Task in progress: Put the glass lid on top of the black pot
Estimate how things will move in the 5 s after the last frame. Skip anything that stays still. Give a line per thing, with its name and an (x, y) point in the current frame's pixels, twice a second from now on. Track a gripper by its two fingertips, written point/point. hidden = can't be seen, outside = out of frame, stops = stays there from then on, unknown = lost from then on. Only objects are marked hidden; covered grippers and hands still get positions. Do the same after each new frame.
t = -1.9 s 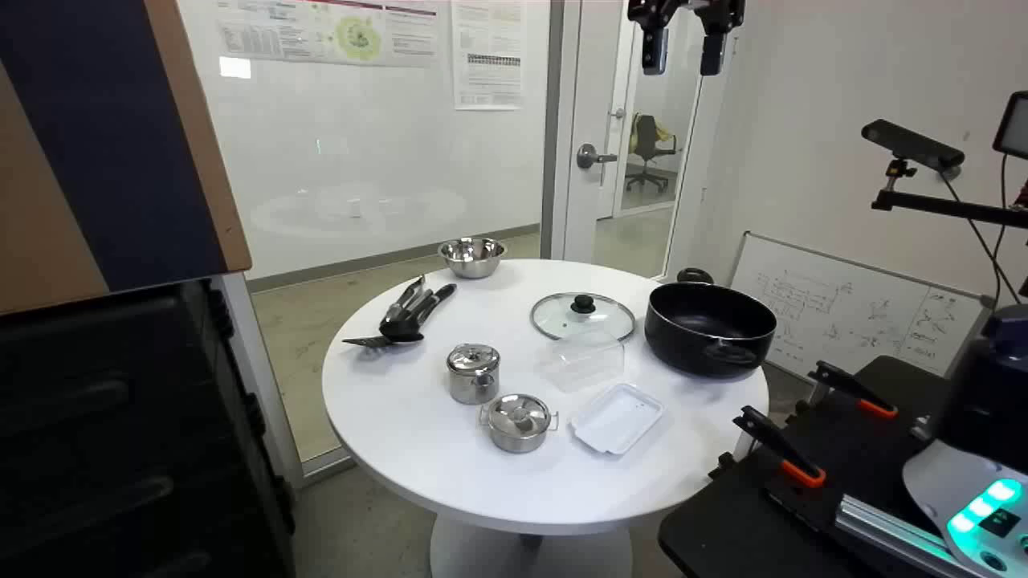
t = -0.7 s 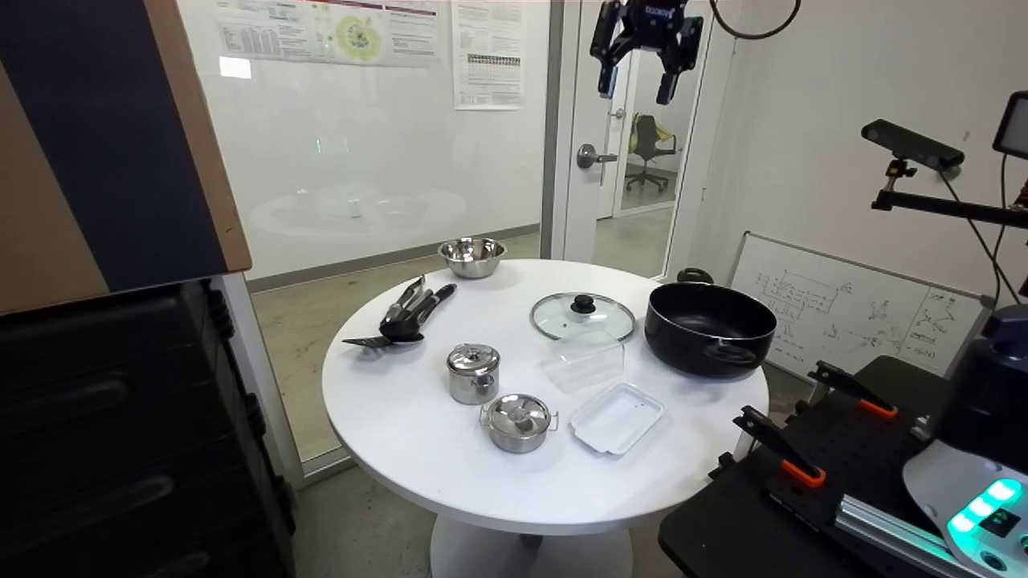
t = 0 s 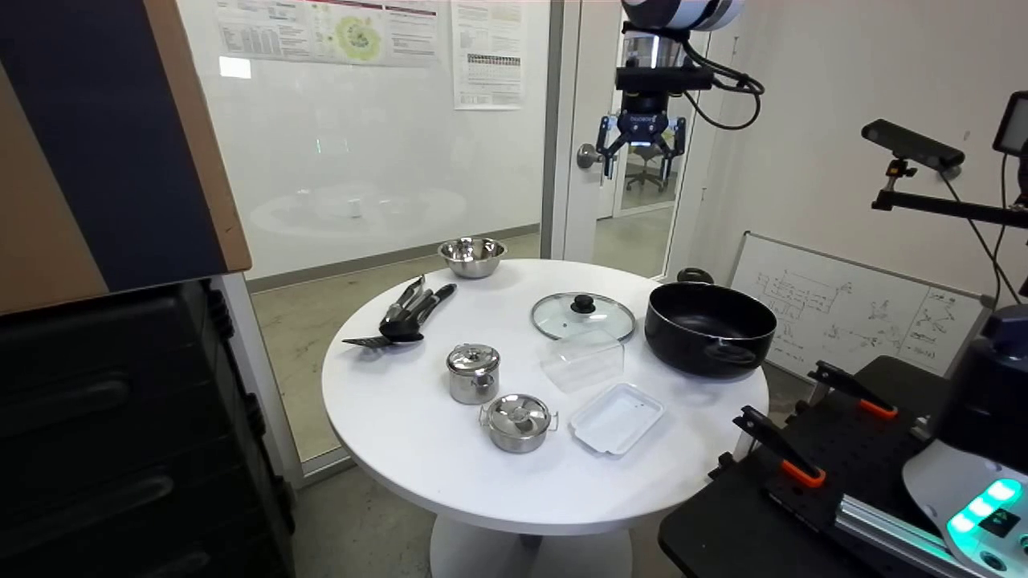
gripper: (660, 181)/(612, 180) (648, 196)/(602, 196) (640, 204)/(597, 200) (634, 240)/(595, 235) (627, 266)/(591, 263) (620, 282)/(584, 282) (620, 282)/(585, 283) (612, 291)/(576, 292) (614, 298)/(578, 299) (605, 302)/(569, 303) (601, 295)/(566, 297)

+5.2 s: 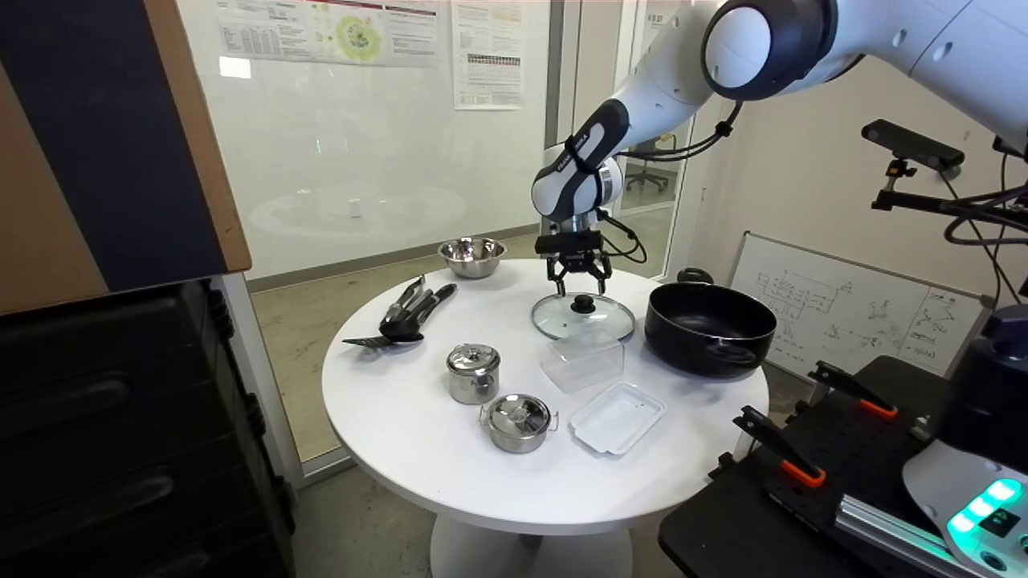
glass lid with black knob: (583, 316) (583, 316) (581, 316) (578, 313) (573, 306) (566, 278) (582, 258) (626, 261) (640, 270) (650, 276) (676, 284)
gripper: (602, 295)/(567, 296) (602, 301)/(567, 302) (595, 303)/(574, 303) (594, 302)/(575, 302) (586, 293)/(567, 292) (576, 262)/(557, 261) (593, 242)/(573, 242) (643, 246)/(622, 248) (650, 250)/(627, 253) (657, 257)/(635, 260) (691, 266)/(667, 267)

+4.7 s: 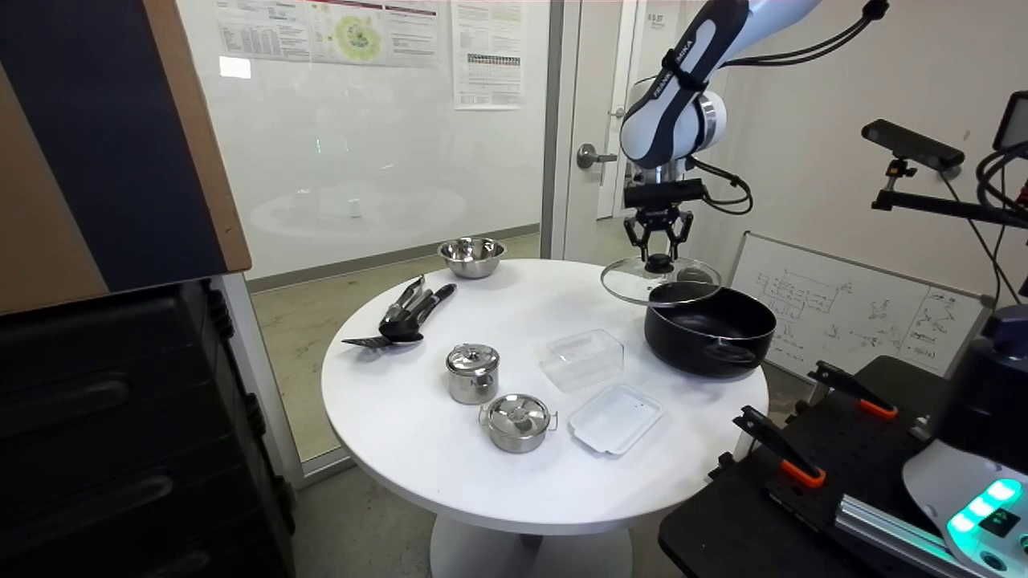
glass lid with black knob: (660, 279) (690, 288) (710, 298) (722, 298) (727, 295) (726, 294) (726, 294) (726, 300) (725, 299) (719, 300) (713, 302)
gripper: (672, 261)/(649, 263) (702, 270)/(679, 271) (722, 278)/(697, 279) (738, 279)/(712, 278) (743, 275)/(717, 273) (741, 274)/(715, 272) (741, 274)/(716, 272) (741, 281)/(716, 280) (739, 280)/(714, 279) (733, 281)/(709, 279) (726, 284)/(702, 282)

